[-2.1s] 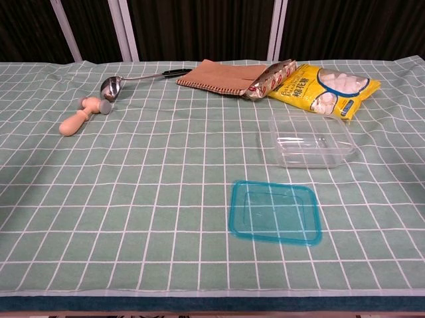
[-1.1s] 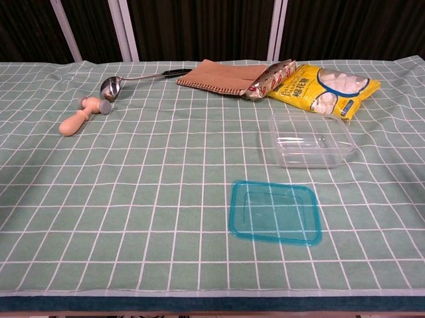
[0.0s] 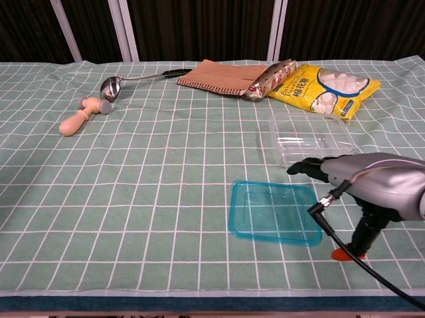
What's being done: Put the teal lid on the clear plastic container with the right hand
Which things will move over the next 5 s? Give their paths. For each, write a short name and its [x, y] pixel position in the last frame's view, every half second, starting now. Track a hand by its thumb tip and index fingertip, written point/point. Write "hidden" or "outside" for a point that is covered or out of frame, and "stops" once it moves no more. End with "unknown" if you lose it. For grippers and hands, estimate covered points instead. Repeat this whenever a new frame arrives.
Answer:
five-fingered robot hand: [333, 256]/[288, 172] [301, 245]/[267, 167] [286, 237]/[260, 164] [282, 234]/[262, 164] [282, 246]/[265, 174] [278, 246]/[269, 178] [280, 245]/[272, 179] [279, 248]/[273, 181] [278, 248]/[273, 182] stops

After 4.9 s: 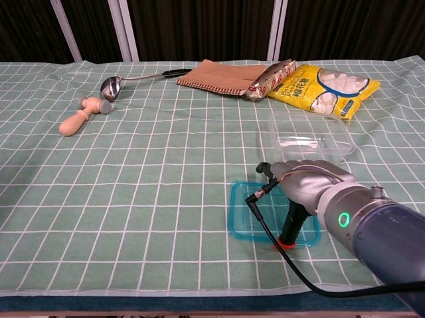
teal plastic lid: [274, 213] [274, 213] [273, 213] [273, 213] [277, 206] [296, 191] [306, 162] [307, 133] [306, 115] [308, 109] [307, 103]
five-fingered robot hand: [275, 247]/[271, 182] [273, 247]/[271, 182] [273, 247]/[271, 182] [273, 247]/[271, 182] [278, 241]/[273, 175] [299, 228]/[291, 159] [310, 195]/[302, 131] [311, 163]/[303, 105] [310, 142]/[299, 89] [315, 132]/[298, 86] [314, 125]/[296, 83]

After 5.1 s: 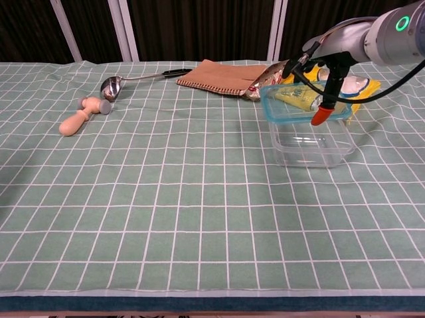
teal plastic lid: [306, 102] [313, 106] [313, 116] [310, 121] [305, 125] [308, 124] [310, 126] [311, 130] stops
five-fingered robot hand: [313, 123]/[296, 82] [316, 128]/[307, 86] [316, 138]/[307, 96] [313, 143]/[304, 101] [309, 148]/[299, 104] [312, 146]/[301, 103] [314, 148]/[303, 105] [316, 152]/[305, 109] [317, 149]/[306, 107] [320, 150]/[308, 108] [319, 153]/[306, 109]

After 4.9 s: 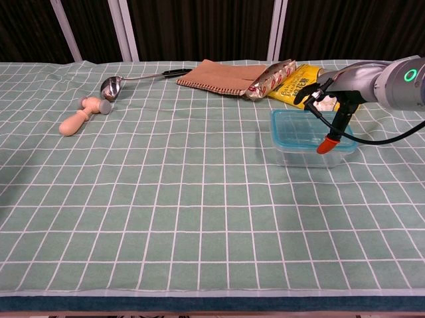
five-fingered robot hand: [319, 152]/[306, 109] [318, 153]/[306, 110] [315, 154]/[304, 110] [314, 155]/[302, 111] [314, 155]/[302, 111] [317, 155]/[305, 111] [318, 151]/[306, 108] [313, 133]/[304, 100] [302, 102]/[298, 85] [300, 85]/[301, 78] [307, 85]/[310, 81]

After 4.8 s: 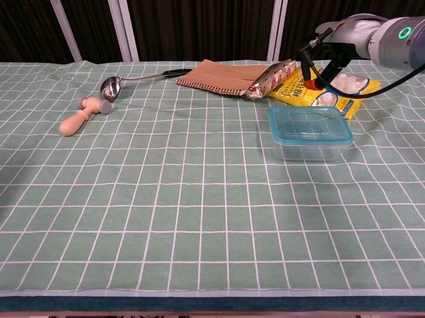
five-fingered robot hand: [304, 84]/[307, 80] [311, 86]/[315, 82] [325, 101]/[328, 97] [327, 106]/[331, 102] [327, 110]/[330, 106] [326, 114]/[329, 110] [329, 116]/[332, 112] [325, 104]/[328, 100] [335, 124]/[339, 120] [336, 134]/[339, 130] [332, 139]/[335, 135]

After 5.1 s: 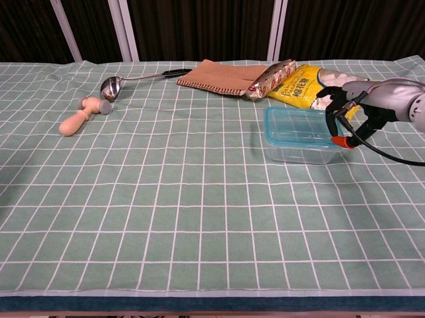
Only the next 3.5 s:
teal plastic lid: [305, 128] [303, 129] [301, 130] [299, 127] [298, 125] [296, 121] stops
clear plastic container: [304, 136] [303, 136] [301, 134] [299, 133] [297, 131] stops
five-fingered robot hand: [331, 140]/[335, 136] [327, 142]/[331, 138] [319, 148]/[322, 144] [313, 146]/[316, 142] [309, 135]/[309, 123] [309, 108]/[296, 71] [394, 96]/[372, 30] outside

